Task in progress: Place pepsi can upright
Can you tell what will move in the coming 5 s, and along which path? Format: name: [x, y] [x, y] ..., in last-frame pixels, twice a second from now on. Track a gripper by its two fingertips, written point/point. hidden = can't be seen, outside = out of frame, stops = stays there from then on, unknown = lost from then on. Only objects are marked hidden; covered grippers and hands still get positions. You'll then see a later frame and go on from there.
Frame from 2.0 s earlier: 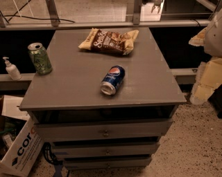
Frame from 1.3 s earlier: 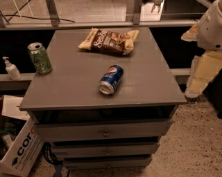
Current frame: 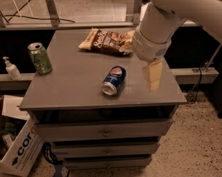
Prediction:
robot gripper with yellow fingers: [120, 50]/[151, 91] [115, 51]/[149, 89] [110, 51]/[146, 88] [104, 52]/[142, 85] [97, 52]/[136, 81] [100, 53]/[138, 79] [103, 56]/[140, 81] [104, 59]/[141, 83] [103, 65]/[143, 90] [97, 71]/[137, 93] [92, 73]/[132, 92]

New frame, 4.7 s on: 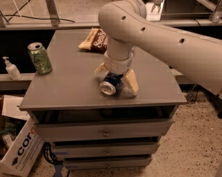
blue Pepsi can: [112, 80] [112, 80] [112, 80] [112, 80] [112, 80] [113, 80] [114, 81] [108, 77] [107, 75] [111, 73] [113, 65]
robot gripper with yellow fingers: [95, 73]/[135, 95] [90, 72]/[131, 91] [85, 72]/[127, 87] [89, 68]/[131, 83] [98, 70]/[129, 82] [105, 73]/[125, 83] [108, 75]/[126, 85] [100, 70]/[120, 81] [99, 68]/[119, 79] [102, 66]/[123, 75] [102, 58]/[125, 65]

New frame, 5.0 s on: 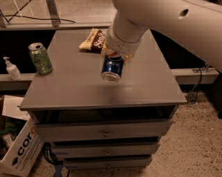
blue Pepsi can: [113, 65] [112, 63] [109, 60] [105, 56] [103, 53] [101, 51] [99, 51] [96, 53] [94, 55] [92, 56] [89, 56]
robot gripper with yellow fingers: [102, 58]/[125, 65] [101, 56]/[124, 62] [98, 51]/[118, 54] [94, 44]/[109, 44] [91, 41]/[104, 38] [89, 39]/[100, 34] [86, 43]/[98, 36] [83, 48]/[95, 41] [80, 49]/[93, 42] [78, 50]/[93, 43] [76, 49]/[92, 42]

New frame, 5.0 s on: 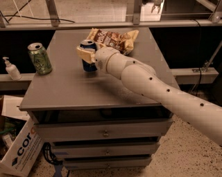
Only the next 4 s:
robot gripper with yellow fingers: [76, 49]/[92, 42] [76, 51]/[93, 44] [76, 53]/[93, 45] [76, 53]/[93, 45] [76, 53]/[93, 44] [72, 57]/[96, 43] [68, 66]/[104, 40] [78, 68]/[115, 42] [94, 72]/[131, 43]

